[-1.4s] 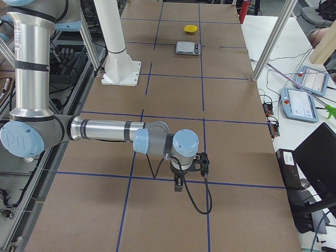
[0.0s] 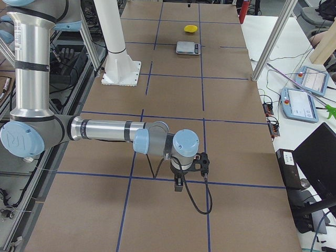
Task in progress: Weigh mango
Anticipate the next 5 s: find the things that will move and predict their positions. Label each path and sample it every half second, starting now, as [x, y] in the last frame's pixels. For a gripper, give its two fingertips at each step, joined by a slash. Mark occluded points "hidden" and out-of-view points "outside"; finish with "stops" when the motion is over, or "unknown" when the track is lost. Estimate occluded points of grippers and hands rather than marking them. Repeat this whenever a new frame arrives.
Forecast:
yellow mango: [191, 29] [191, 29] [191, 29] [190, 29] [190, 28] [190, 27] [186, 37] [185, 42] [186, 43] stops
right gripper: [189, 7]/[189, 3] [190, 20]/[190, 16] [191, 29]/[191, 25] [190, 30]/[190, 27] [190, 30]/[190, 26] [190, 29]/[190, 26] [186, 39]/[186, 35] [186, 43]/[186, 40] [187, 43]/[187, 39] [188, 43]/[188, 38] outside

